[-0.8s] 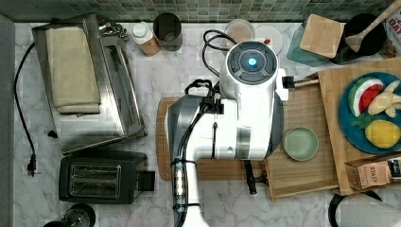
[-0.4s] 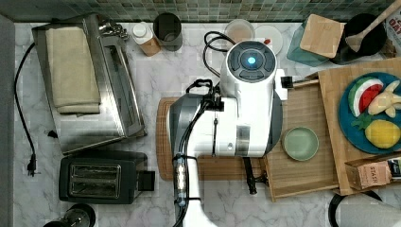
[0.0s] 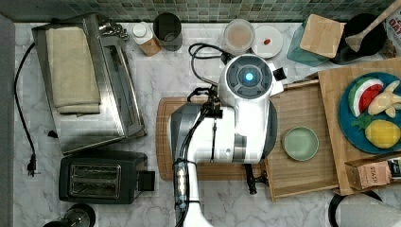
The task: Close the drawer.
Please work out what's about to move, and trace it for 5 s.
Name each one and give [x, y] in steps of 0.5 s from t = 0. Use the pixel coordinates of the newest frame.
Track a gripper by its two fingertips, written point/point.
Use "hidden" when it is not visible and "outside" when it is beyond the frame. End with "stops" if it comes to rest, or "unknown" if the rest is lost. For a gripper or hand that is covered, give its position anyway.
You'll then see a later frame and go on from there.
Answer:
wooden drawer with black handle: [294, 139] [294, 139] [294, 139] [294, 139] [294, 139] [297, 138] [304, 137] [328, 132] [360, 127] stops
small green bowl: [300, 144] [300, 144] [300, 144] [300, 144] [300, 144] [302, 143] [310, 142] [328, 139] hidden hidden hidden
gripper: [236, 104]/[231, 101] [217, 109]/[212, 109] [206, 118]/[201, 119] [219, 133]/[214, 135] [228, 139]/[223, 141] [240, 148]/[236, 149] [246, 149]/[241, 150] [273, 141]/[269, 143] [308, 134]/[303, 135] stops

